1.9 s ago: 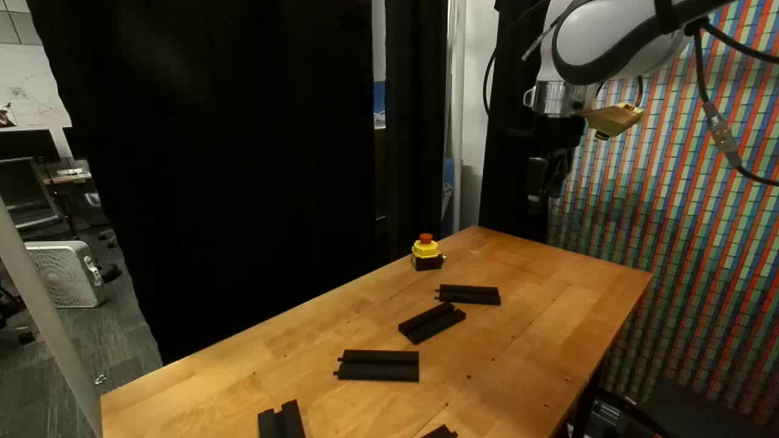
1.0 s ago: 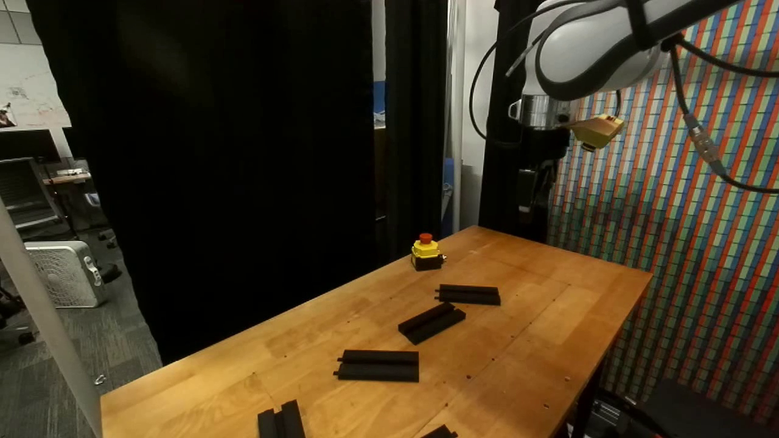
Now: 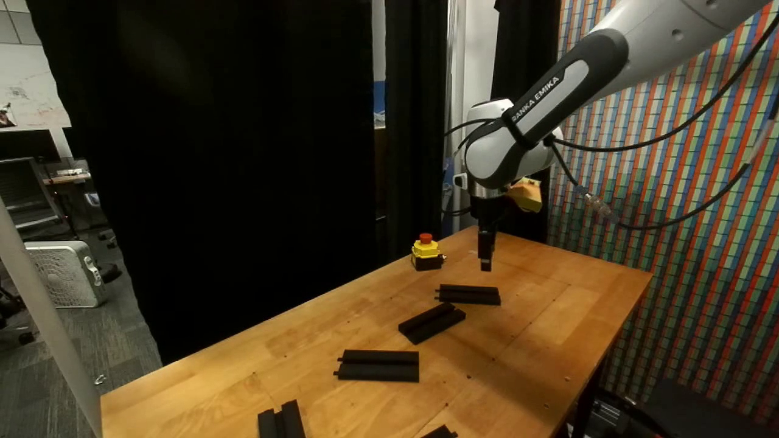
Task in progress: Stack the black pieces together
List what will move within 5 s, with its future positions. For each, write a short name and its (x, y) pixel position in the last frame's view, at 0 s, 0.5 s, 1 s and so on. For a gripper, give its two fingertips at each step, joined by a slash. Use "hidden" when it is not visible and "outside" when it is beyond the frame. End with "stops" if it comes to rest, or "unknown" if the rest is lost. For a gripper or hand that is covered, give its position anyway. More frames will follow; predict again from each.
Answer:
black grooved piece: (469, 294) (469, 294) (469, 294) (469, 294) (465, 292) (460, 288) (454, 286) (440, 293) (436, 311) (437, 317) (437, 320)
gripper: (490, 251)/(488, 270) (487, 268)/(485, 287) (485, 280)/(484, 299) (479, 284)/(480, 303) (478, 287)/(479, 304) (475, 286)/(476, 300) (464, 277)/(465, 292) (448, 283)/(457, 299) (438, 304)/(453, 320) stops

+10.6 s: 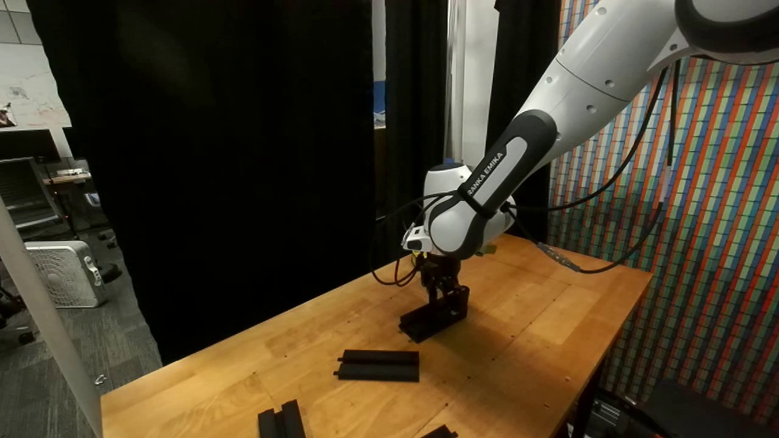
gripper: (434, 305)/(452, 319) (434, 305)/(452, 319) (434, 304)/(459, 322) (427, 295)/(452, 314) (399, 292)/(416, 318) (377, 304)/(372, 336) (385, 325)/(369, 357) (394, 343)/(383, 377) (391, 341)/(386, 376) (391, 347)/(389, 381) (391, 351)/(389, 381)

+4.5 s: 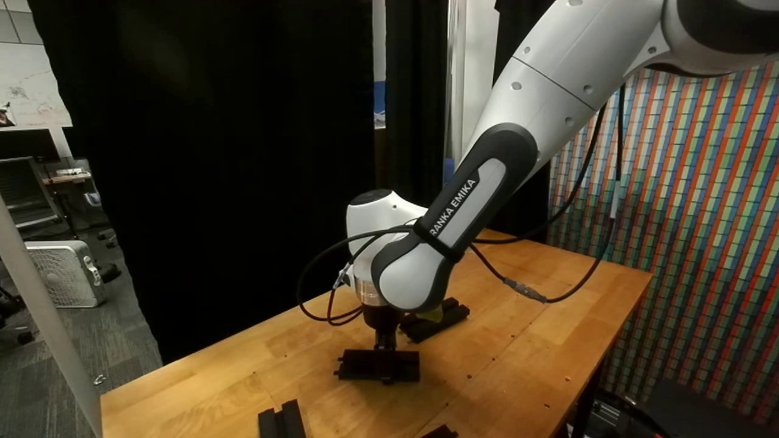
black grooved piece: (379, 365) (378, 365) (376, 360) (373, 333) (396, 311) (421, 308) (434, 310) stops
gripper: (391, 347)/(389, 382) (390, 352)/(389, 380) (387, 349)/(386, 374) (379, 323)/(381, 346) (402, 296)/(413, 316) (430, 296)/(448, 311) (440, 297)/(461, 309) (440, 303)/(459, 316) (439, 300)/(457, 314) stops

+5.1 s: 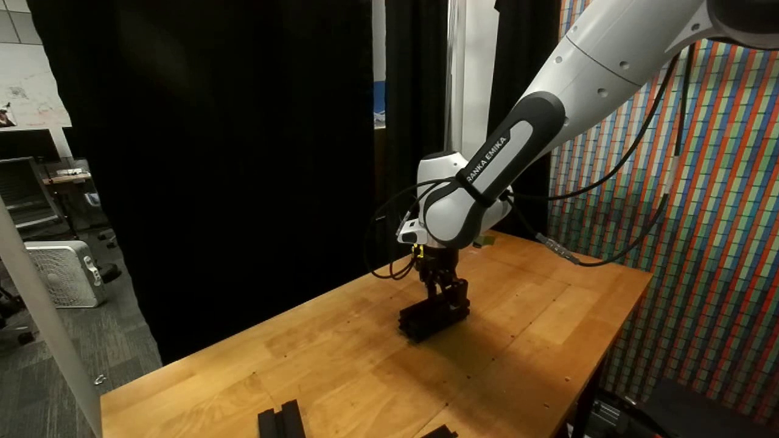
gripper: (434, 301)/(451, 314) (434, 302)/(452, 316) (435, 303)/(453, 316) (435, 303)/(453, 317) (434, 302)/(452, 316) (433, 300)/(454, 316) (432, 298)/(455, 316) (421, 288)/(442, 308) (395, 303)/(409, 328) (369, 330)/(358, 359) (322, 347)/(283, 374)

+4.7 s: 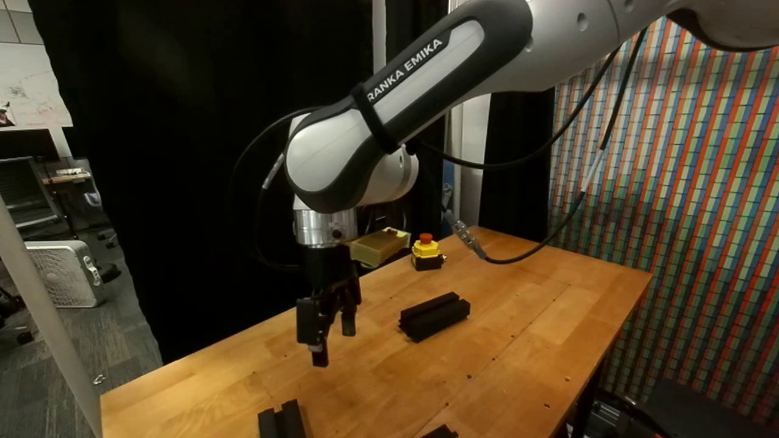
black grooved piece: (282, 426) (282, 426) (282, 426) (282, 426) (282, 426) (282, 426) (282, 426) (282, 426) (284, 429) (301, 427) (323, 424)
gripper: (350, 334)/(326, 363) (295, 367)/(242, 393) (270, 392)/(206, 413) (300, 383)/(242, 404) (294, 403)/(232, 428) (301, 406)/(241, 431) (309, 417)/outside (312, 427)/outside (306, 431)/outside (308, 431)/outside (320, 410)/outside

